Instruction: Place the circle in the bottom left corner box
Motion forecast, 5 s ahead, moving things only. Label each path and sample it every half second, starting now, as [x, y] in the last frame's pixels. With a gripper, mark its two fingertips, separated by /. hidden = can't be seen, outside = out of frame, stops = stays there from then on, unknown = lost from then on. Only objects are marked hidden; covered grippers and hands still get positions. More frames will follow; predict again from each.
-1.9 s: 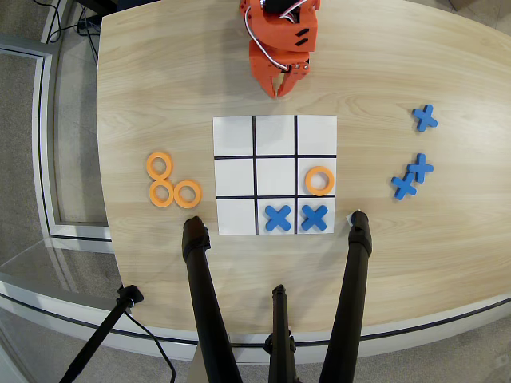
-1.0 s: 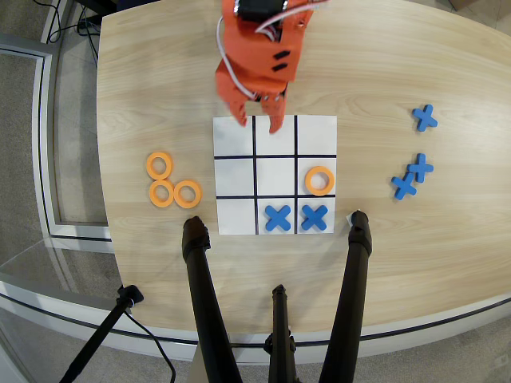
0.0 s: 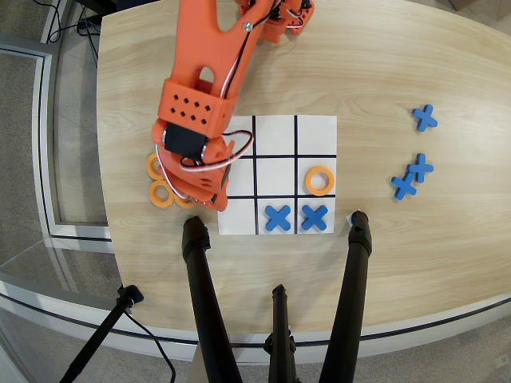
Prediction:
orange ring: [188, 194] hidden [188, 194] [188, 194] [188, 193] [188, 191] [190, 181] [191, 173] [190, 162] [180, 148] [168, 134]
gripper: [196, 197]/[215, 207] [188, 201]/[206, 211] [193, 198]/[210, 208] [191, 198]/[207, 208] [191, 197]/[207, 207] [196, 189]/[212, 199] [201, 177]/[217, 186] [198, 167]/[210, 174] [198, 153]/[209, 159] [197, 140]/[208, 145] [185, 122]/[196, 126]

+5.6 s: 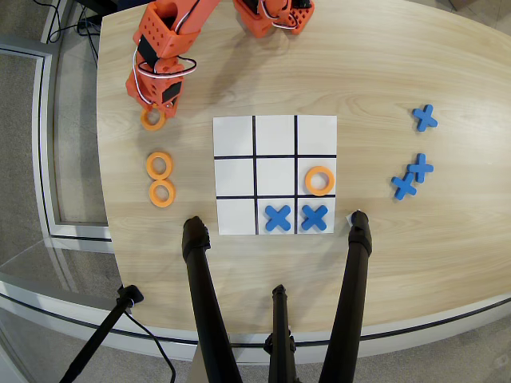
orange ring: [153, 117] [151, 113] [151, 109] [153, 105] [184, 96] [232, 86] [277, 84] [308, 116] [309, 125] [312, 129] [313, 131]
gripper: [163, 102]/[174, 106] [161, 104]/[169, 112] [161, 103]/[170, 110] [171, 95]/[180, 101] [176, 91]/[178, 92] [195, 74]/[197, 75] [301, 78]/[304, 79] [328, 114]/[331, 115] [320, 125]/[322, 126] [324, 135]/[326, 135] [324, 135]/[326, 135]

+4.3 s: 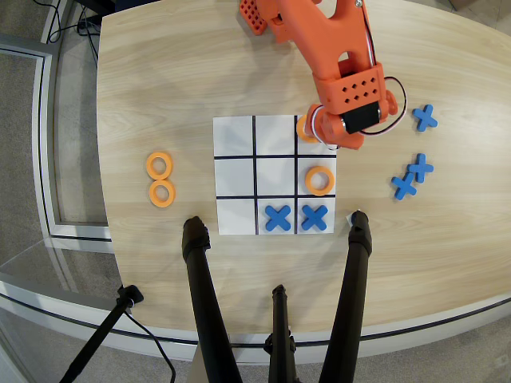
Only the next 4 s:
gripper: [322, 128]/[325, 129] [324, 136]/[327, 136] [323, 132]/[325, 132] [323, 131]/[331, 133] [338, 151]/[355, 153] [293, 105]/[309, 104] [277, 93]/[277, 93] [201, 43]/[201, 43] [199, 18]/[199, 19]

